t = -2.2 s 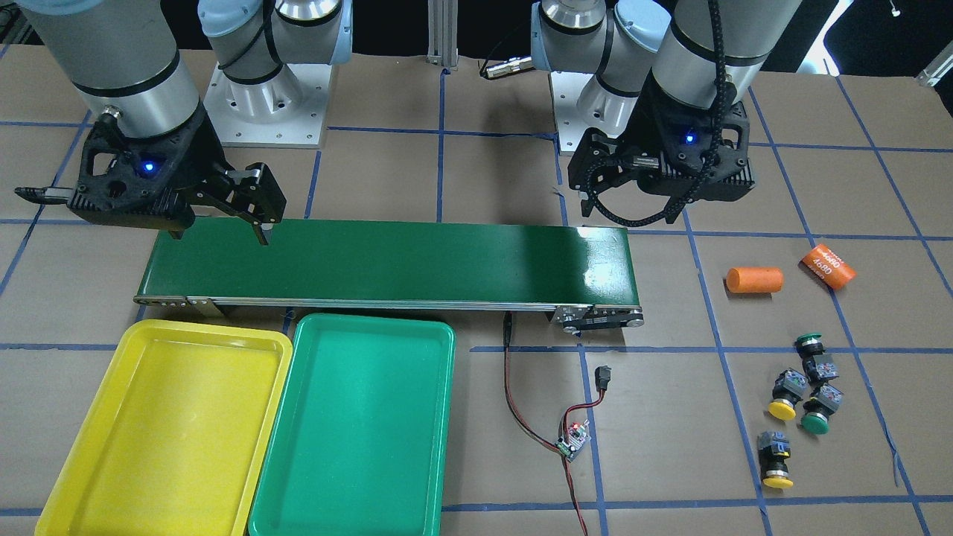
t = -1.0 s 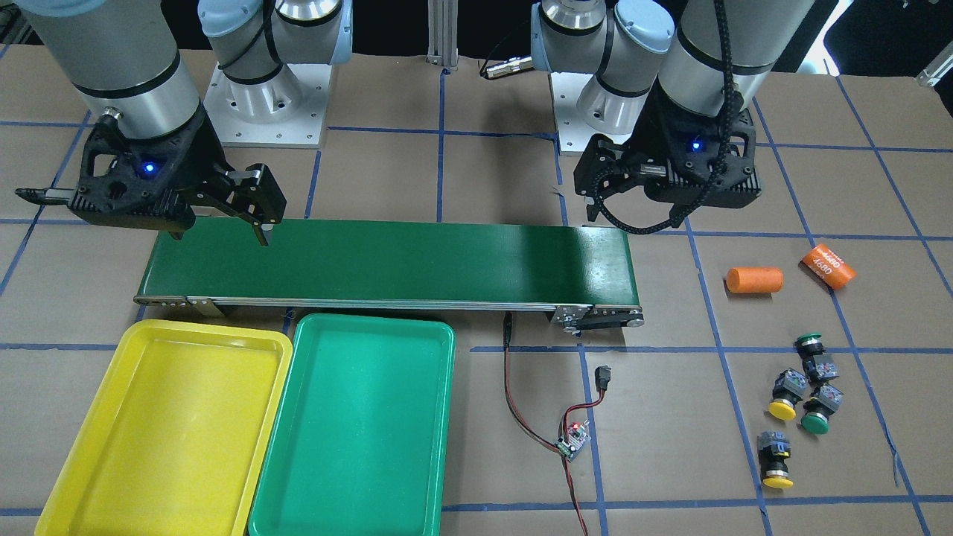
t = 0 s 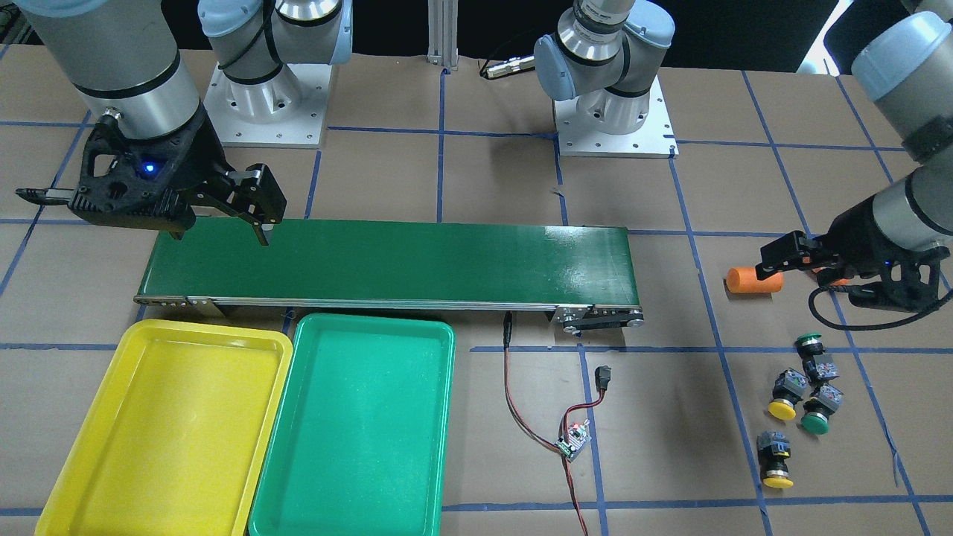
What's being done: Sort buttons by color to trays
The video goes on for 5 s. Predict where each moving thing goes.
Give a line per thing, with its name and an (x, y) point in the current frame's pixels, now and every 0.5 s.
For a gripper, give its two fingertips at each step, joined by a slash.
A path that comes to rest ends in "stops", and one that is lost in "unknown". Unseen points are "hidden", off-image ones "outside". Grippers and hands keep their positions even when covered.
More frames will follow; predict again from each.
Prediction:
green push button: (815, 357) (815, 357) (815, 357) (815, 357) (815, 357) (805, 352) (777, 337) (749, 321) (679, 298) (601, 273) (585, 269)
robot's left gripper: (812, 280)/(756, 274) (837, 308)/(787, 301) (842, 333)/(794, 327) (835, 344)/(789, 337) (841, 351)/(795, 345) (831, 353)/(794, 348) (825, 351)/(809, 349) (771, 317)/(752, 316) (632, 282)/(613, 281) (604, 266)/(586, 265) (607, 257)/(580, 257)

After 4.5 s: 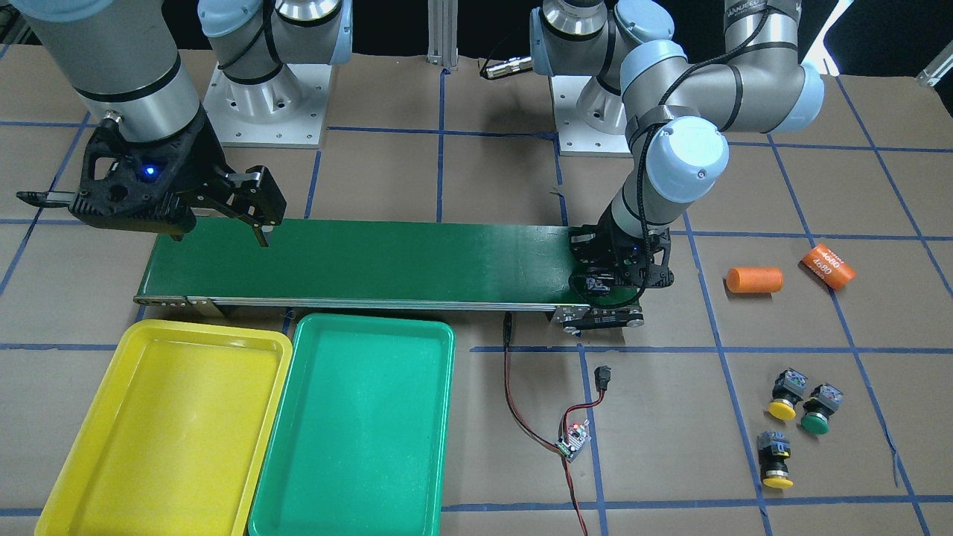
green push button: (594, 271) (584, 269) (574, 268) (565, 268) (555, 268) (545, 268) (534, 267) (524, 267) (514, 266) (504, 266) (494, 266)
robot's left gripper: (603, 264)/(585, 264) (609, 258)/(579, 258) (697, 270)/(646, 270) (776, 273)/(730, 269) (785, 270)/(744, 266) (780, 276)/(740, 271) (780, 276)/(739, 272) (788, 276)/(747, 271) (780, 276)/(739, 272) (770, 281)/(732, 276) (766, 282)/(729, 277)

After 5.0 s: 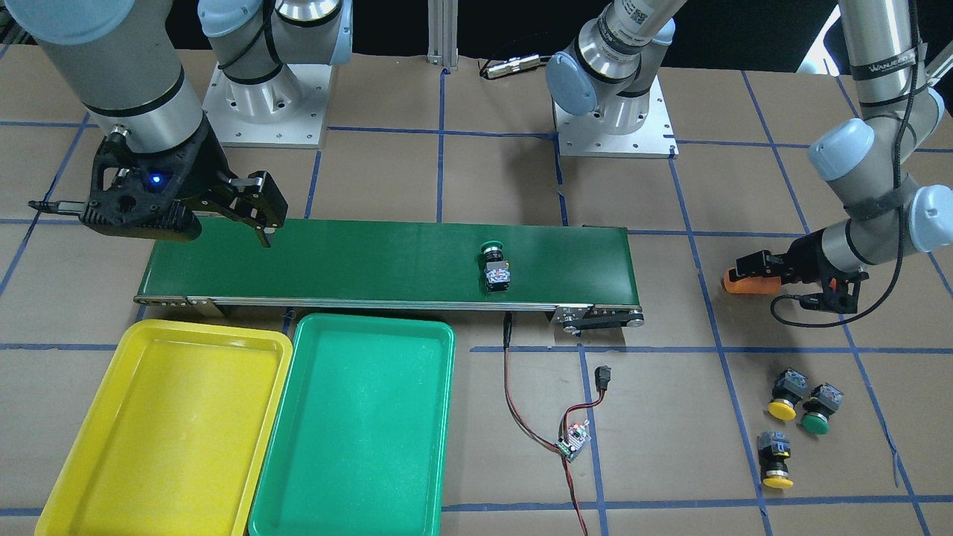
green push button: (494, 266) (485, 266) (476, 265) (466, 265) (455, 265) (445, 265) (434, 264) (423, 264) (412, 264) (401, 264) (391, 264)
plain orange cylinder: (752, 280) (703, 271) (655, 262) (615, 262) (575, 262) (561, 259) (550, 256) (539, 253) (527, 253) (517, 253) (507, 252)
robot's left gripper: (766, 283)/(729, 277) (764, 272)/(725, 268) (674, 259)/(629, 261) (606, 253)/(561, 258) (623, 257)/(576, 262) (733, 256)/(693, 255) (810, 247)/(766, 231) (845, 254)/(804, 226) (864, 261)/(823, 233) (856, 266)/(816, 238) (843, 268)/(805, 240)

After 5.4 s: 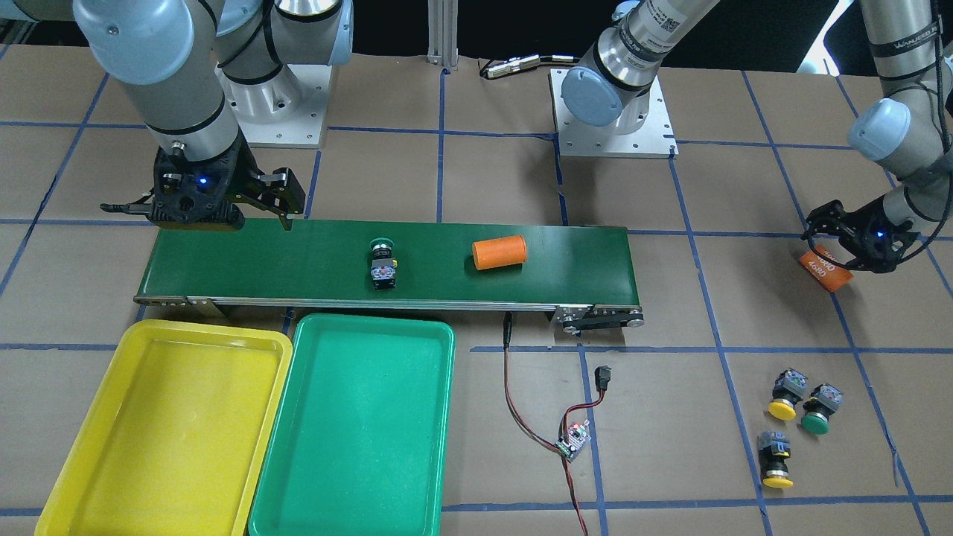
green push button: (383, 264) (372, 263) (361, 262) (350, 262) (339, 262) (329, 262) (318, 262) (308, 262) (299, 265) (294, 275) (322, 371)
plain orange cylinder: (500, 252) (490, 252) (479, 252) (468, 252) (457, 252) (446, 252) (436, 251) (426, 251) (415, 250) (404, 250) (394, 250)
orange cylinder with white print: (825, 268) (825, 268) (825, 268) (821, 272) (804, 270) (782, 265) (718, 263) (642, 261) (584, 261) (570, 261) (559, 261)
robot's left gripper: (840, 268)/(802, 239) (847, 268)/(807, 241) (838, 265)/(796, 251) (832, 274)/(795, 265) (833, 273)/(810, 268) (803, 265)/(778, 264) (721, 258)/(697, 265) (631, 255)/(611, 270) (586, 249)/(570, 268) (585, 246)/(564, 270) (624, 248)/(588, 277)
robot's right gripper: (289, 226)/(223, 225) (302, 224)/(241, 223) (299, 227)/(236, 226) (304, 241)/(242, 240) (307, 241)/(246, 242) (313, 237)/(253, 238) (314, 238)/(255, 241) (327, 248)/(272, 251) (325, 264)/(280, 267) (307, 284)/(282, 286) (320, 370)/(292, 371)

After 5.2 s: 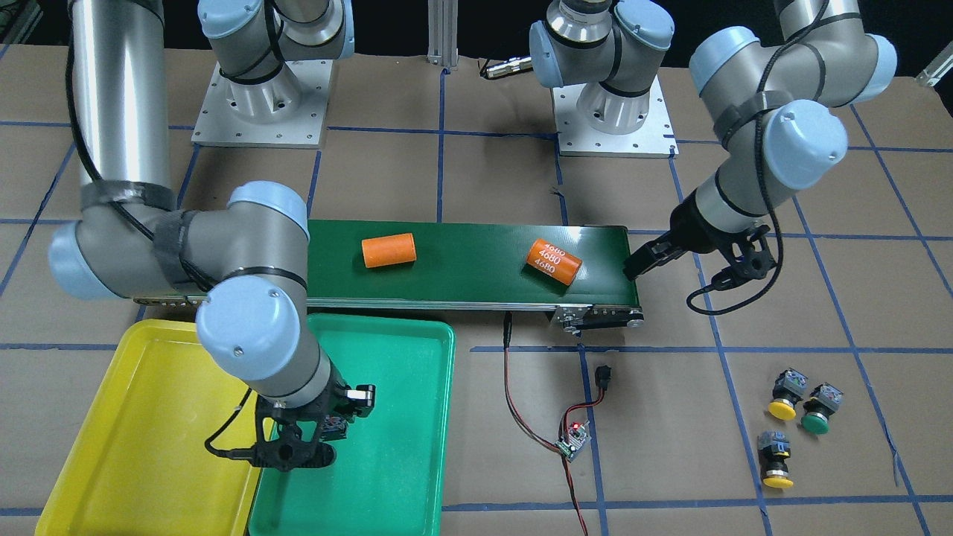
plain orange cylinder: (389, 250) (379, 250) (369, 250) (359, 249) (348, 249) (338, 249) (327, 249) (317, 249) (307, 248) (297, 247) (288, 247)
orange cylinder with white print: (554, 261) (544, 261) (535, 261) (525, 261) (515, 260) (504, 259) (495, 258) (485, 258) (475, 258) (466, 258) (456, 258)
yellow push button: (774, 460) (774, 460) (774, 460) (774, 460) (774, 460) (772, 457) (715, 381) (659, 306) (614, 265) (583, 254) (574, 257)
robot's left gripper: (663, 255)/(623, 276) (746, 271)/(697, 274) (802, 325)/(746, 317) (821, 396)/(764, 382) (801, 438)/(745, 422) (796, 452)/(749, 439) (756, 416)/(736, 411) (670, 306)/(651, 302) (610, 237)/(592, 235) (591, 244)/(573, 242) (625, 258)/(578, 253)
robot's right gripper: (350, 411)/(322, 411) (369, 422)/(320, 421) (312, 350)/(240, 349) (285, 237)/(207, 237) (289, 232)/(212, 232) (286, 237)/(208, 242) (278, 244)/(200, 250) (261, 257)/(183, 261) stops

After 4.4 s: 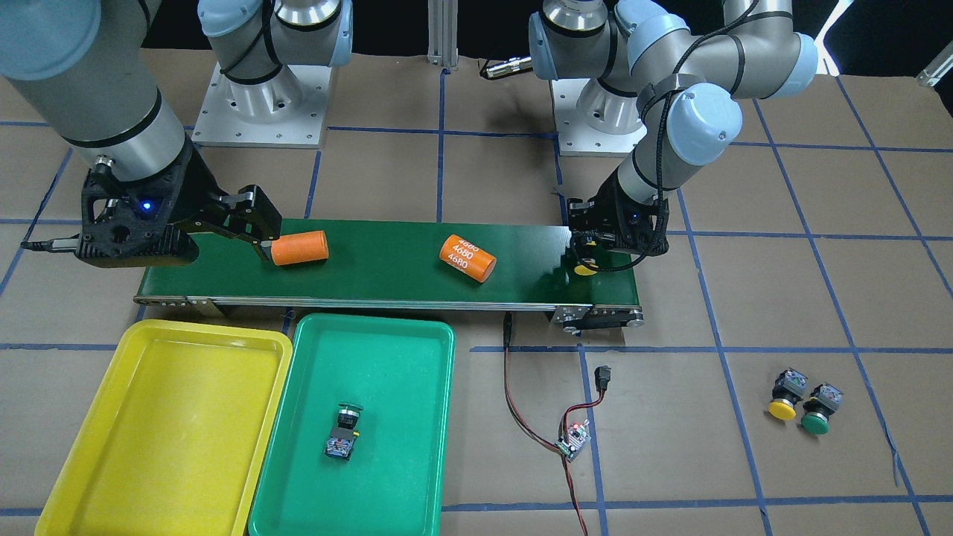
plain orange cylinder: (299, 247) (290, 247) (280, 247) (270, 247) (259, 247) hidden hidden hidden hidden hidden (185, 244)
orange cylinder with white print: (468, 258) (458, 258) (448, 258) (438, 257) (428, 256) (418, 256) (407, 256) (396, 256) (385, 256) (376, 255) (365, 255)
yellow push button: (585, 253) (576, 256) (567, 259) (558, 261) (548, 261) (537, 261) (526, 261) (516, 261) (506, 261) (495, 259) (485, 259)
yellow push button: (786, 395) (786, 395) (786, 395) (786, 395) (786, 395) (786, 395) (786, 395) (784, 393) (779, 390) (746, 351) (646, 293)
robot's left gripper: (591, 239)/(574, 237) (611, 258)/(569, 252) (718, 285)/(663, 279) (807, 349)/(750, 335) (822, 365)/(769, 344) (817, 376)/(766, 354) (805, 380)/(756, 359) (796, 381)/(752, 363) (786, 374)/(764, 367) (759, 337)/(737, 330) (652, 264)/(629, 260)
robot's right gripper: (267, 255)/(190, 260) (262, 257)/(185, 261) (264, 256)/(187, 260) (261, 258)/(184, 262) (256, 262)/(180, 264) (275, 254)/(199, 258) (287, 256)/(212, 260) (302, 301)/(234, 303) (300, 316)/(234, 314) (302, 311)/(236, 311) (311, 263)/(248, 266)

